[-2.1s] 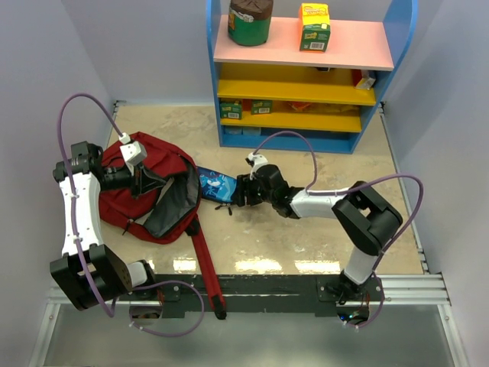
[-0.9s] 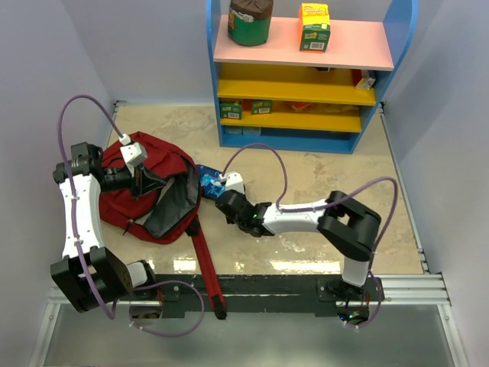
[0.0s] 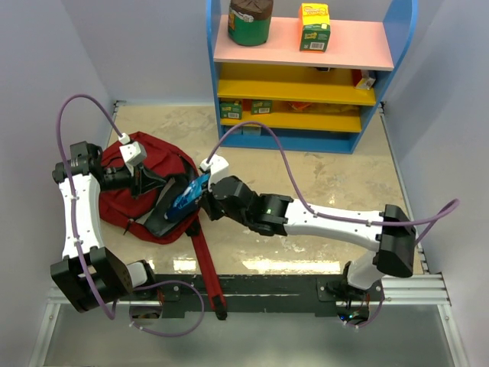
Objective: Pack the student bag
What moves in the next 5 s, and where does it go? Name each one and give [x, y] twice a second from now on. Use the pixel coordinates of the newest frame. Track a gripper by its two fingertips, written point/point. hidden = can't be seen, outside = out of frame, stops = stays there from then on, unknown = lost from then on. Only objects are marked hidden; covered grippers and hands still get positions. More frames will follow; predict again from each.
red backpack: [149, 188] [149, 188] [147, 186] [146, 188] [145, 189] [145, 189] [146, 189] [166, 189] [193, 190] stops
blue patterned pencil case: [188, 197] [168, 202] [156, 198] [157, 206] [157, 207] [158, 208] [158, 210] hidden hidden hidden hidden
robot's left gripper: [166, 181]/[166, 181] [166, 181]/[166, 181] [166, 179]/[166, 179] [166, 180]/[166, 180] [166, 182]/[166, 182] [166, 184]/[166, 184] [167, 188]/[167, 188] [207, 196]/[207, 197] [218, 191]/[219, 205] [190, 173]/[191, 187] [185, 194]/[186, 207]
robot's right gripper: [201, 201]/[201, 201] [173, 213]/[173, 213] [175, 174]/[175, 174] [184, 203]/[188, 202] [186, 199]/[200, 195] [189, 207]/[202, 205] [192, 206]/[192, 206] [236, 181]/[236, 181] [253, 178]/[266, 178] [220, 211]/[235, 199] [202, 236]/[213, 223]

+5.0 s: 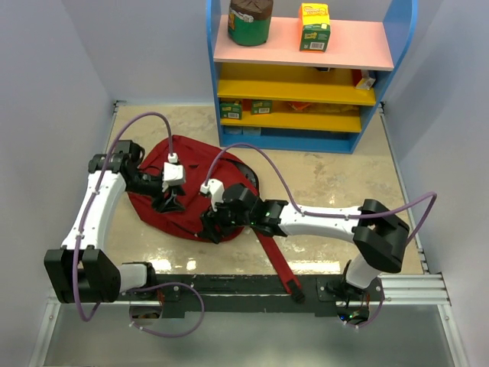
red backpack: [194, 190] [194, 190] [194, 190] [194, 190] [194, 190] [194, 189] [193, 188] [193, 188] [194, 188] [197, 193] [203, 205]
robot's left gripper: [185, 195]/[186, 208] [185, 201]/[185, 215] [185, 201]/[184, 219] [192, 215]/[187, 234] [193, 224]/[191, 229] [191, 224]/[191, 225] [189, 224]/[188, 224] [207, 205]/[202, 223] [225, 225]/[224, 228] [225, 235]/[225, 235] [216, 259]/[216, 259]
robot's right gripper: [202, 235]/[212, 222] [199, 233]/[206, 224] [204, 231]/[208, 227] [207, 229]/[207, 229] [210, 227]/[210, 227] [230, 221]/[230, 221] [254, 209]/[254, 209] [243, 211]/[243, 211] [242, 223]/[242, 223] [262, 198]/[262, 198] [263, 177]/[263, 177]

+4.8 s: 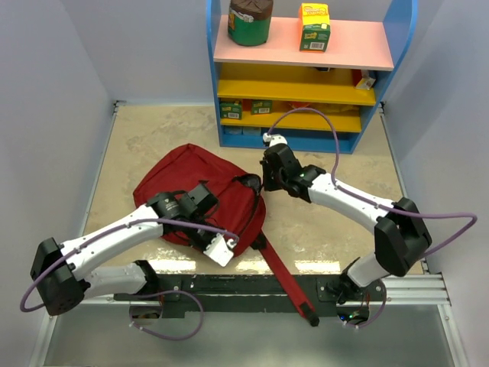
red backpack: [201, 199] [204, 208] [206, 214] [207, 216] [207, 216] [207, 216] [208, 216] [215, 212] [225, 198] [228, 194] [228, 194]
robot's left gripper: [218, 252]/[218, 252] [214, 267]/[210, 271] [243, 240]/[235, 261] [259, 233]/[251, 262] [266, 234]/[260, 262] [260, 246]/[258, 258] [262, 253]/[261, 255] [291, 185]/[288, 214] [201, 116]/[217, 142] [177, 143]/[196, 163] [170, 141]/[192, 158]
robot's right gripper: [266, 181]/[266, 181] [265, 170]/[265, 170] [272, 191]/[277, 190] [271, 204]/[279, 204] [272, 202]/[272, 202] [274, 198]/[274, 198] [259, 178]/[259, 178] [262, 148]/[262, 148] [249, 147]/[273, 147] [252, 162]/[276, 159] [272, 171]/[297, 169]

